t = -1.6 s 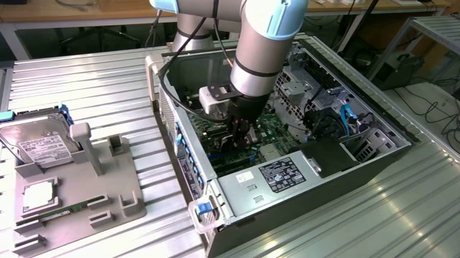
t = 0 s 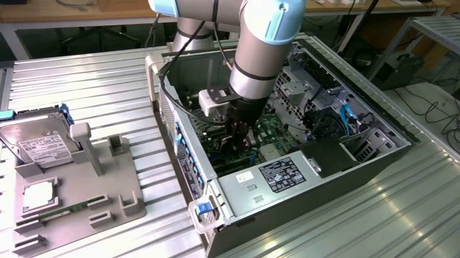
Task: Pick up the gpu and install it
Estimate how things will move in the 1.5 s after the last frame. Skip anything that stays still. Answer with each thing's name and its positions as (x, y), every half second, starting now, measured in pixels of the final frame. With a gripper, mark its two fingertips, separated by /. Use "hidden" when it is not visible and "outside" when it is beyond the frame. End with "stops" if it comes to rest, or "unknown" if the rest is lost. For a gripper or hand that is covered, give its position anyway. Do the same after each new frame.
gripper: (229, 143)/(233, 152) (231, 137)/(235, 146) (233, 130)/(238, 139) (233, 128)/(238, 136)

